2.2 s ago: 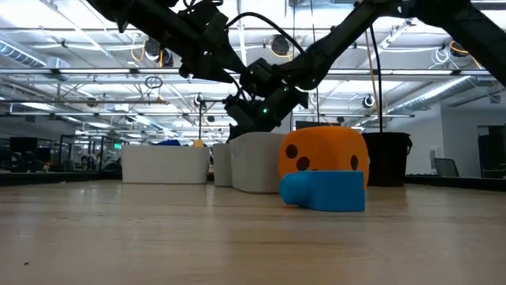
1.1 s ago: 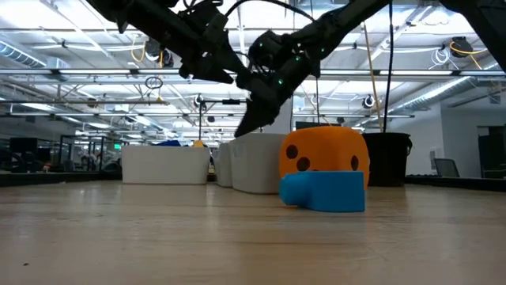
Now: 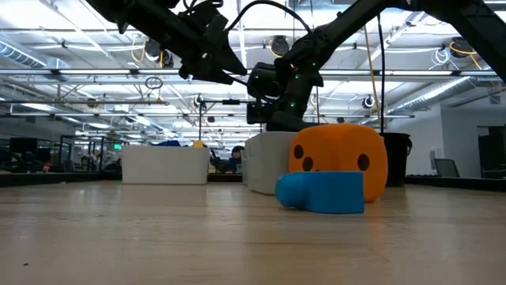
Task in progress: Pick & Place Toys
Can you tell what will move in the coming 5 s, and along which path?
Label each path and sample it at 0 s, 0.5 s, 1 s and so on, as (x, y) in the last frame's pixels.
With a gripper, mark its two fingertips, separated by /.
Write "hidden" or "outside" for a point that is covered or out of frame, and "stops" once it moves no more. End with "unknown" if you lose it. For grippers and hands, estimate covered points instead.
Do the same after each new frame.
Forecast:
green toy block: hidden hidden (244, 123) (257, 97) (276, 54) (280, 38) (277, 39) (275, 38) (261, 39) (212, 64) hidden
white plastic bin: (165, 165) (165, 165) (165, 165) (165, 165) (165, 165) (165, 165) (165, 165) (165, 165) (165, 165) (167, 165) (177, 165)
robot's left gripper: (234, 82)/(247, 73) (234, 82)/(247, 73) (234, 81)/(247, 72) (232, 71)/(244, 60) (243, 73)/(255, 61) (275, 57)/(284, 38) (276, 49)/(285, 29) (279, 41)/(283, 31) (276, 33)/(280, 23) (202, 86)/(208, 84) (195, 147)/(201, 146)
robot's right gripper: (281, 172)/(281, 172) (266, 161)/(266, 161) (250, 126)/(250, 126) (250, 96)/(250, 96) (274, 38)/(274, 38) (279, 21)/(279, 21) (271, 23)/(271, 23) (271, 21)/(271, 21) (278, 12)/(275, 21) (304, 8)/(297, 26) (300, 19)/(296, 33)

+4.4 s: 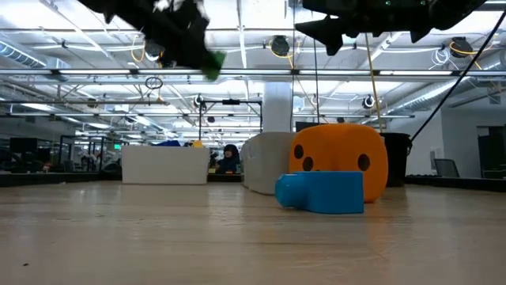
light blue toy block: (321, 192) (321, 192) (321, 192) (321, 192) (321, 192) (321, 192) (321, 192) (321, 191) (324, 185) (308, 161) (256, 120)
orange foam die: (338, 163) (338, 163) (338, 163) (338, 163) (338, 163) (338, 163) (338, 163) (338, 163) (342, 163) (349, 163) (349, 163)
white plastic bin: (165, 165) (175, 165) (185, 165) (190, 165) stops
robot's left gripper: (218, 68)/(224, 65) (196, 138)/(202, 137) (211, 159)/(218, 156) (213, 157)/(225, 153) (214, 134)/(228, 126) (235, 97)/(242, 78) (278, 115)/(281, 73) (292, 185)/(311, 189) (295, 198)/(306, 201) (297, 161)/(304, 159) outside
robot's right gripper: (302, 6)/(295, 24) (300, 19)/(296, 33) (300, 20)/(296, 33) (300, 19)/(296, 34) (309, 25)/(300, 44) (356, 21)/(325, 50) (435, 10)/(373, 55) outside/(375, 24) outside/(376, 25) outside/(376, 27) outside/(377, 29)

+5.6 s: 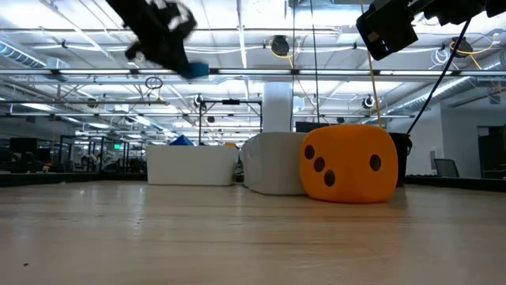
light blue toy block: (193, 70) (196, 101) (200, 132) (198, 146) (196, 147) (196, 147) (196, 147) (196, 147) (195, 147) (192, 147) (187, 146)
robot's left gripper: (183, 69)/(190, 67) (189, 145)/(196, 144) (189, 151)/(204, 148) (191, 125)/(207, 117) (201, 48)/(208, 28) (195, 48)/(193, 23) (201, 47)/(201, 16) (190, 97)/(205, 90) (195, 148)/(211, 145) (191, 173)/(209, 172) (178, 176)/(194, 178)
robot's right gripper: outside/(377, 29) outside/(379, 32) outside/(379, 33) outside/(379, 32) outside/(380, 36) outside/(369, 31) outside/(364, 33) (319, 43)/(306, 54) (306, 77)/(301, 83) (302, 81)/(299, 84) (304, 84)/(301, 87)

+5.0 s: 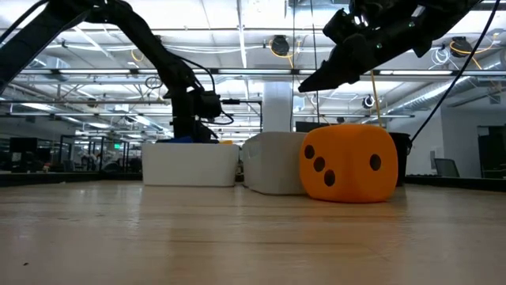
light blue toy block: (187, 146) (185, 146) (184, 139) (196, 126) (200, 132) (191, 143) stops
robot's left gripper: (178, 176)/(195, 178) (177, 177)/(186, 178) (177, 162)/(186, 163) (200, 126)/(205, 126) (211, 140)/(213, 142) (212, 138)/(214, 140) (227, 97)/(229, 91) (206, 75)/(206, 57) (192, 70)/(188, 49) (192, 76)/(189, 50) (191, 77)/(189, 49)
robot's right gripper: (304, 84)/(301, 87) (305, 85)/(301, 88) (305, 86)/(302, 89) (305, 86)/(302, 89) (305, 86)/(302, 89) (305, 86)/(302, 89) (305, 86)/(302, 89) (315, 55)/(301, 69) (349, 77)/(322, 77) (370, 151)/(337, 130) (398, 147)/(355, 126)

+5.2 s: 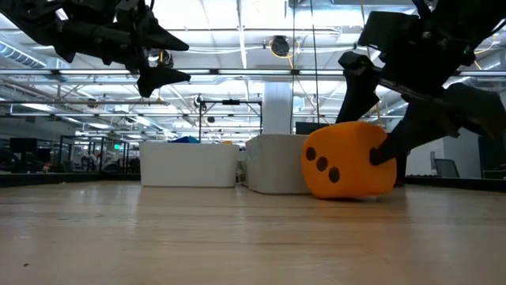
orange foam die: (349, 160) (337, 120) (329, 94) (331, 112) (336, 143) hidden hidden hidden hidden hidden hidden
white plastic bin: (311, 164) (311, 164) (311, 164) (313, 164) (323, 164) (327, 164) (327, 164) (344, 165) (347, 165) (347, 165) (339, 162)
robot's left gripper: (191, 77)/(189, 48) (191, 77)/(189, 49) (191, 77)/(189, 48) (191, 77)/(189, 49) (191, 77)/(189, 49) (191, 77)/(189, 49) (194, 68)/(191, 40) stops
robot's right gripper: (386, 166)/(349, 141) (377, 147)/(357, 134) (341, 62)/(329, 51) (337, 102)/(331, 94) (350, 137)/(342, 127) (345, 123)/(337, 110) (311, 114)/(309, 113) (332, 147)/(332, 147) (331, 124)/(331, 124) (337, 133)/(327, 134) (317, 139)/(316, 139)

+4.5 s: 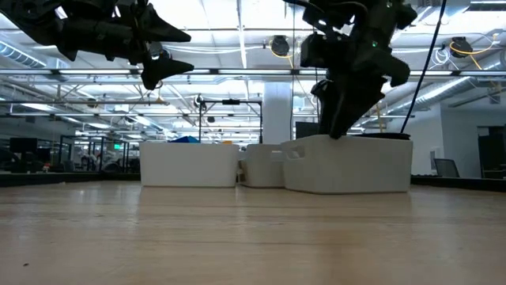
purple foam die: hidden hidden hidden hidden hidden hidden hidden hidden (128, 66) (283, 23) (281, 108)
white plastic bin: (347, 165) (339, 162) (311, 164) stops
robot's left gripper: (194, 67)/(191, 39) (194, 67)/(191, 39) (194, 67)/(191, 39) (194, 67)/(191, 38) (161, 67)/(155, 27) outside outside outside (114, 38)/(116, 33) (260, 9)/(265, 1) (266, 94)/(272, 92)
robot's right gripper: (337, 133)/(327, 134) (317, 139)/(316, 139) (296, 143)/(296, 143) (297, 119)/(293, 121) (328, 42)/(312, 56) (346, 37)/(330, 49) (346, 38)/(332, 50) (352, 46)/(339, 57) (359, 2)/(346, 18) outside outside

